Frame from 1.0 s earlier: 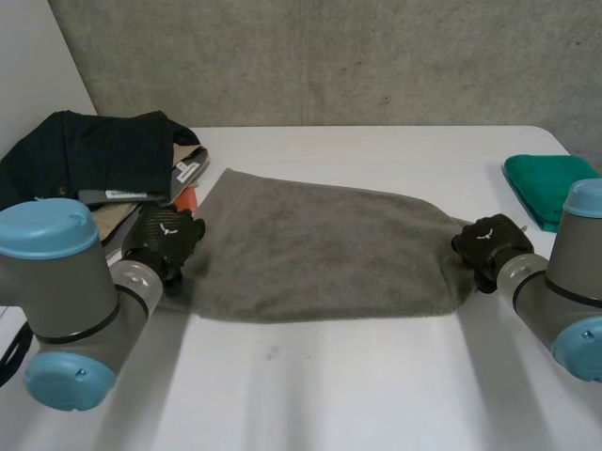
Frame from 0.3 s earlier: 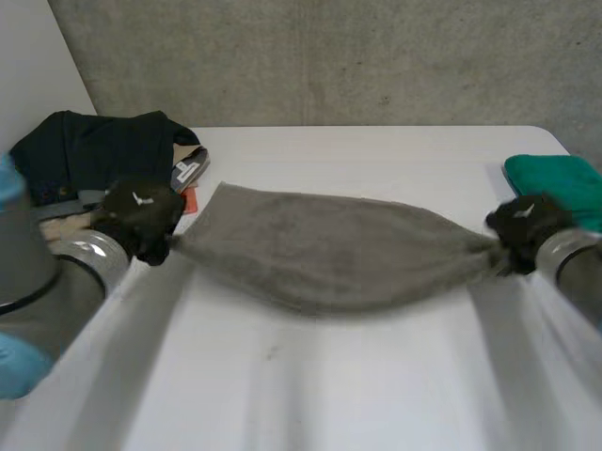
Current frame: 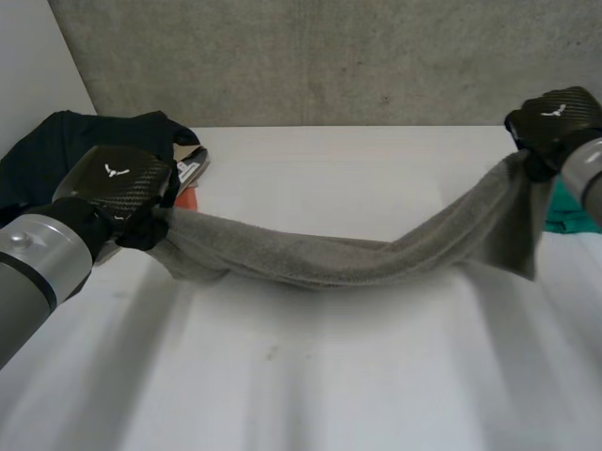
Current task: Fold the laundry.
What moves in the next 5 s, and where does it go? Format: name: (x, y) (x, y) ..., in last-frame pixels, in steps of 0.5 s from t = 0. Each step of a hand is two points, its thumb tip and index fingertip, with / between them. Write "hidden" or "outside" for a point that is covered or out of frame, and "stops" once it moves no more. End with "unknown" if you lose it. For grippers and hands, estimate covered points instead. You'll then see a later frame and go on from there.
grey towel: (356, 248) (340, 253) (331, 258) (326, 258) (322, 257) (353, 266) (354, 258) (337, 238) (323, 222) (323, 222) (316, 216)
left robot hand: (156, 241)/(167, 223) (167, 267)/(179, 246) (164, 253)/(175, 231) (161, 251)/(172, 231) (158, 250)/(169, 231) (161, 261)/(174, 245) (162, 264)/(175, 243) (161, 262)/(175, 231) (158, 266)/(172, 223) (140, 284)/(161, 241) (145, 275)/(163, 233)
right robot hand: (535, 177)/(519, 151) (477, 193)/(465, 137) (512, 260)/(488, 193) (490, 269)/(471, 215) (468, 278)/(453, 238) (521, 290)/(497, 263) (534, 286)/(510, 260) (520, 272)/(503, 238) (518, 263)/(506, 224) (493, 300)/(467, 261) (484, 259)/(464, 228)

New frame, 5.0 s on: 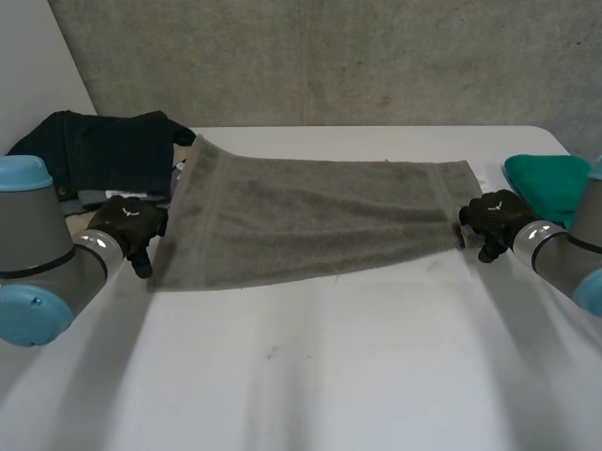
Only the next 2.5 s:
grey towel: (316, 216) (323, 216) (329, 218) (330, 224) (334, 254) (339, 285)
left robot hand: (145, 275)/(163, 233) (148, 284)/(167, 242) (173, 295)/(195, 259) (175, 293)/(192, 267) (140, 314)/(160, 293) (105, 335)/(128, 319)
right robot hand: (484, 259)/(464, 228) (519, 230)/(508, 207) (521, 246)/(515, 229) (528, 256)/(518, 239) (561, 282)/(544, 264) (593, 308)/(570, 289)

